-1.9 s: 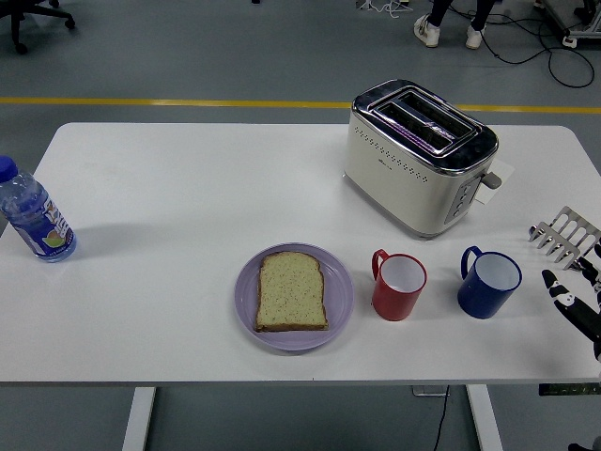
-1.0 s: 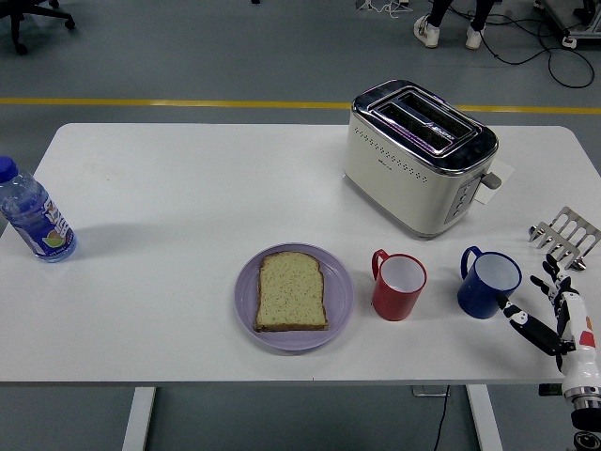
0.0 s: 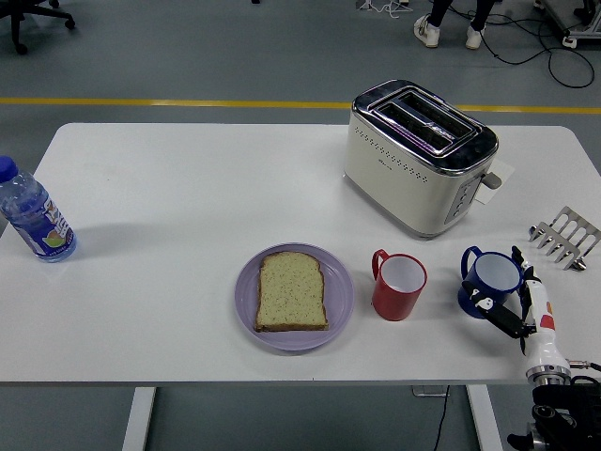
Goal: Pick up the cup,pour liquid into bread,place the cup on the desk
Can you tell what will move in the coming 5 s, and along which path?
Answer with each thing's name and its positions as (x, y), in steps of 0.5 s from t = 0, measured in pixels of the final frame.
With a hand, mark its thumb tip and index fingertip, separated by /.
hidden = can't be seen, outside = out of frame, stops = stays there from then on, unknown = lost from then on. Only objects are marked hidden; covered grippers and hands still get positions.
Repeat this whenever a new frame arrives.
blue mug: (489, 284) (489, 284) (491, 284) (492, 281) (493, 280) (498, 280) (512, 265) (523, 222) (499, 197) (470, 190) (433, 179)
five-fingered robot hand: (465, 284)/(515, 248) (461, 288)/(512, 255) (462, 284)/(516, 253) (463, 280)/(518, 250) (463, 278)/(518, 248) (470, 276)/(512, 250) (484, 260)/(526, 237) (490, 220)/(539, 193) (464, 197)/(514, 167) (436, 194)/(482, 160) (403, 193)/(445, 148)

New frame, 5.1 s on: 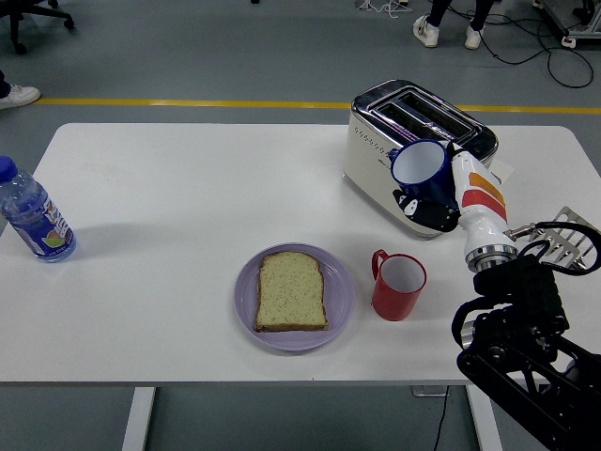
blue mug: (424, 177) (380, 179) (344, 212) (324, 238) (319, 249) (319, 239) (339, 199) (418, 164) (468, 178) (518, 188) (546, 227)
five-fingered robot hand: (396, 193)/(437, 146) (359, 203)/(390, 147) (333, 237)/(334, 182) (320, 263)/(304, 213) (317, 272)/(295, 226) (317, 264)/(296, 216) (329, 225)/(331, 171) (390, 179)/(431, 132) (438, 178)/(489, 150) (485, 188)/(539, 162) (513, 225)/(565, 203)

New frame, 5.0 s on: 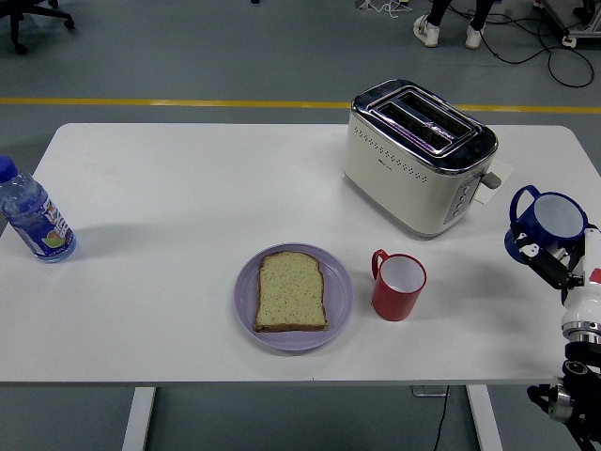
blue mug: (546, 227) (529, 256) (514, 268) (502, 273) (499, 277) (498, 279) (496, 280) stops
five-fingered robot hand: (513, 225)/(565, 203) (498, 253)/(547, 229) (484, 263)/(530, 239) (471, 270)/(516, 244) (469, 273)/(513, 248) (468, 276)/(512, 250) (465, 278)/(512, 250) (466, 281)/(517, 246) (466, 272)/(522, 231) (491, 222)/(550, 184) (541, 205)/(551, 158)

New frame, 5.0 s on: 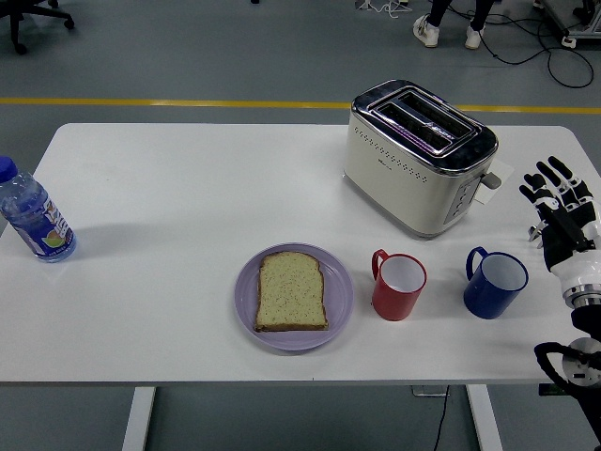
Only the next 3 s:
five-fingered robot hand: (541, 205)/(551, 158) (555, 163)/(535, 166) (577, 175)/(558, 176) (592, 190)/(579, 190) (599, 199)/(599, 198) stops

